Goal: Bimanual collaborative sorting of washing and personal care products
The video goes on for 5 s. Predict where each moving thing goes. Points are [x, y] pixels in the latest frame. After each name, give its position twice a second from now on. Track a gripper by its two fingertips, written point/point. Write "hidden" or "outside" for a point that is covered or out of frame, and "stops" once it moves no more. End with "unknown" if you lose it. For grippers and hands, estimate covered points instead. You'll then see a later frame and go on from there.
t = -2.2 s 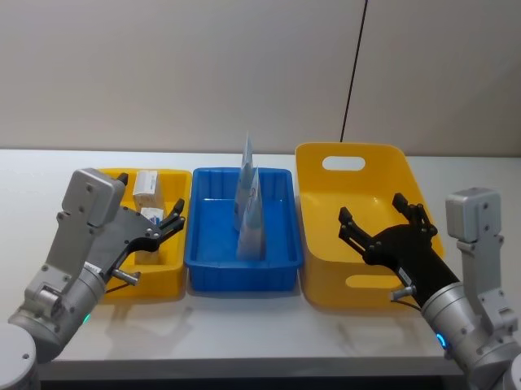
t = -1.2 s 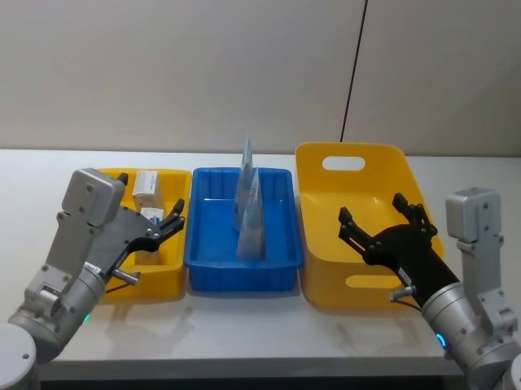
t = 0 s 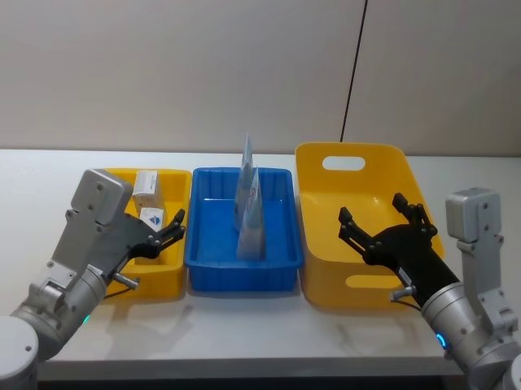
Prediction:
white soap box with blue logo: [149, 236] [149, 236] [149, 236] [149, 236] [149, 236] [149, 236] [148, 236] [148, 233] [143, 213] [149, 187] [172, 185]
robot's left gripper: [129, 187]/[179, 214] [125, 211]/[172, 239] [124, 223]/[170, 249] [122, 225]/[167, 247] [121, 220]/[167, 239] [126, 219]/[170, 236] [136, 222]/[162, 232] [142, 223]/[159, 230] [136, 198]/[152, 207] [141, 161]/[157, 174] [167, 158]/[182, 174]

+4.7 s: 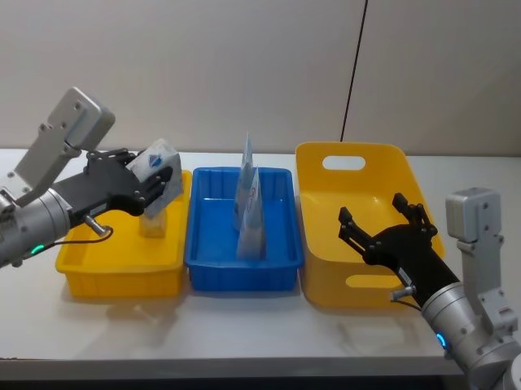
white soap box with blue logo: [155, 178] [184, 189] [211, 228] [230, 268] [236, 281] [238, 285] stops
robot's left gripper: [150, 156]/[165, 170] [181, 165]/[193, 182] [213, 198]/[222, 218] [235, 243]/[240, 265] [242, 256]/[245, 279] [245, 260]/[247, 283] stops
robot's right gripper: [344, 210]/[396, 195] [344, 210]/[396, 195] [344, 210]/[396, 195] [344, 210]/[396, 195] [344, 210]/[396, 195] [344, 210]/[396, 195] [331, 215]/[381, 195] [316, 228]/[361, 199] [302, 258]/[338, 218] [292, 306]/[314, 251] [284, 357]/[290, 289]

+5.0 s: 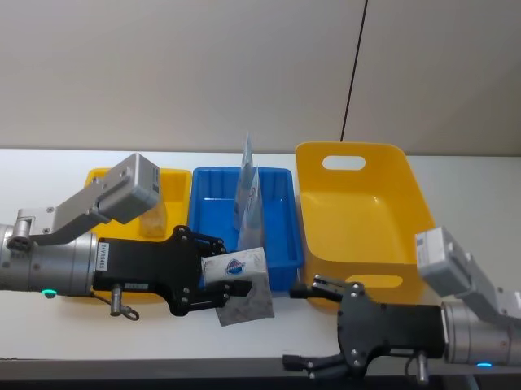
white soap box with blue logo: [239, 286] [239, 286] [239, 286] [239, 286] [239, 286] [239, 286] [239, 286] [239, 286] [239, 287] [237, 282] [239, 272]
robot's left gripper: [245, 261]/[248, 284] [246, 261]/[248, 285] [245, 261]/[248, 284] [245, 261]/[248, 285] [246, 261]/[248, 285] [246, 261]/[248, 285] [246, 261]/[248, 285] [246, 261]/[248, 285] [246, 261]/[248, 285] [246, 260]/[249, 286] [244, 246]/[251, 301]
robot's right gripper: [284, 357]/[290, 289] [274, 370]/[274, 297] [298, 352]/[296, 280] [300, 322]/[304, 254] [280, 300]/[290, 238] [278, 320]/[284, 258] [262, 323]/[267, 262] [242, 322]/[247, 260] [234, 310]/[237, 269] [233, 299]/[235, 277] [228, 281]/[232, 259]

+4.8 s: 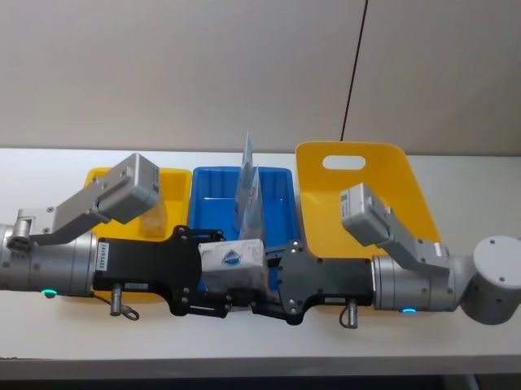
white soap box with blue logo: [234, 275] [246, 268] [260, 264] [282, 245] [309, 212] [341, 182] [375, 167] [408, 163] [379, 213] [350, 248] [350, 249]
robot's left gripper: [246, 252]/[250, 295] [237, 227]/[247, 288] [216, 173]/[233, 231] [201, 134]/[222, 190] [191, 119]/[215, 172] [187, 115]/[213, 167] stops
robot's right gripper: [229, 289]/[232, 267] [234, 276]/[238, 254] [255, 282]/[259, 260] [275, 263]/[282, 243] [300, 224]/[311, 207] [329, 193]/[343, 179] [363, 173]/[380, 163] [397, 169]/[415, 161] [421, 177]/[460, 168] [432, 185]/[490, 178] [438, 188]/[495, 181]

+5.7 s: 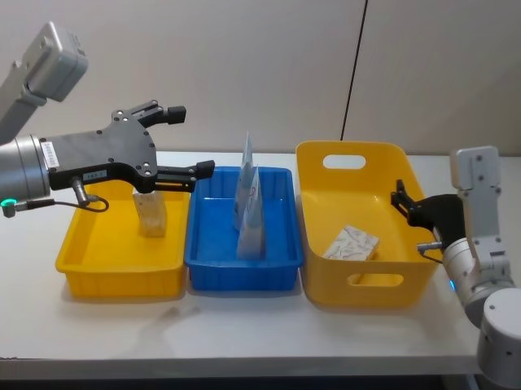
light blue and white tube: [252, 219] [252, 219] [252, 219] [252, 219] [252, 219] [252, 219] [252, 219] [252, 219] [252, 219] [253, 218] [263, 210]
robot's right gripper: [402, 182]/[457, 173] [346, 189]/[398, 175] [305, 205]/[355, 189] [281, 212]/[331, 194] [270, 214]/[317, 194] [258, 216]/[304, 196] [248, 214]/[294, 194] [237, 209]/[283, 190] [234, 206]/[271, 190] [243, 202]/[259, 195] [253, 195]/[259, 193]

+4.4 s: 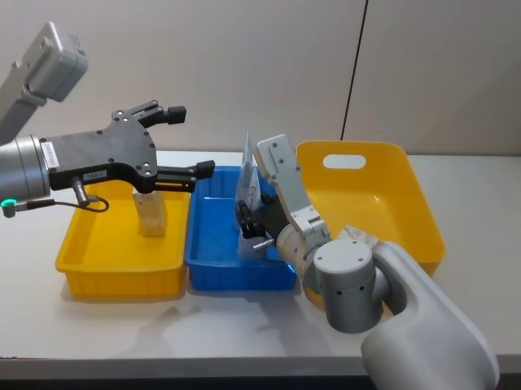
light blue and white tube: [252, 219] [258, 216] [282, 184] [331, 124] [362, 114] [359, 136] [336, 203] [336, 209] stops
robot's right gripper: [241, 202]/[261, 194] [251, 198]/[257, 196] [277, 164]/[283, 162] [331, 97]/[338, 96] [371, 86]/[378, 84] [360, 112]/[369, 110] [343, 123]/[376, 114] [332, 130]/[384, 115] [314, 146]/[363, 125] [292, 177]/[337, 149] [269, 231]/[306, 192]

